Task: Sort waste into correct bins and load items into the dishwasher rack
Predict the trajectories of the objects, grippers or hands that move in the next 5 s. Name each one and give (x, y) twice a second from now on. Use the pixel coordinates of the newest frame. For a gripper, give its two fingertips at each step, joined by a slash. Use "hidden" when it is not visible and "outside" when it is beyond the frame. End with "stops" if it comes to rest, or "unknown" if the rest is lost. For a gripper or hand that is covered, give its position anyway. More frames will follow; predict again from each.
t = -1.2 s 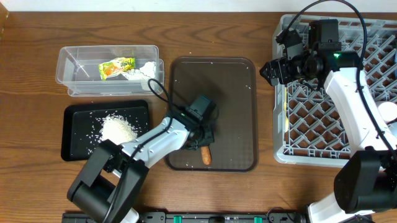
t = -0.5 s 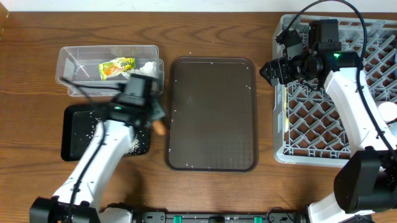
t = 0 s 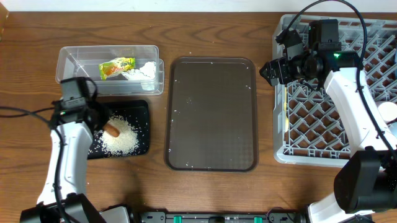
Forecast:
orange carrot: (109, 128) (100, 136) (100, 139) (98, 141) (98, 141) hidden (88, 134) stops
left gripper: (101, 128)/(108, 121) (92, 137)/(98, 129) (89, 137)/(98, 128) (103, 127)/(112, 124) (150, 103)/(150, 120) (145, 104)/(146, 126) (139, 131)/(144, 156) stops
right gripper: (262, 76)/(261, 71) (262, 76)/(261, 71) (262, 76)/(261, 71) (270, 77)/(268, 67) (288, 79)/(288, 59) (305, 87)/(310, 63) (311, 113)/(318, 89) (305, 136)/(312, 113) (303, 140)/(310, 118) (300, 143)/(306, 121) (298, 130)/(320, 119)

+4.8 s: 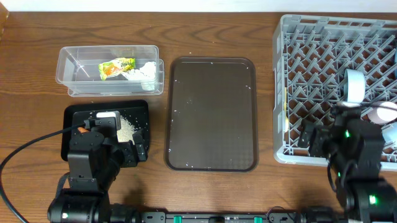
left gripper: (139, 132)/(144, 157) (139, 132)/(144, 157) (139, 132)/(144, 157) (139, 132)/(144, 157) (139, 132)/(144, 157) (139, 132)/(144, 157) (127, 129)/(140, 147) (112, 126)/(135, 135) (97, 123)/(130, 122) (95, 128)/(132, 125) (95, 129)/(132, 126)
right gripper: (298, 146)/(305, 122) (298, 115)/(336, 117) (295, 122)/(334, 121) (289, 128)/(328, 125) stops

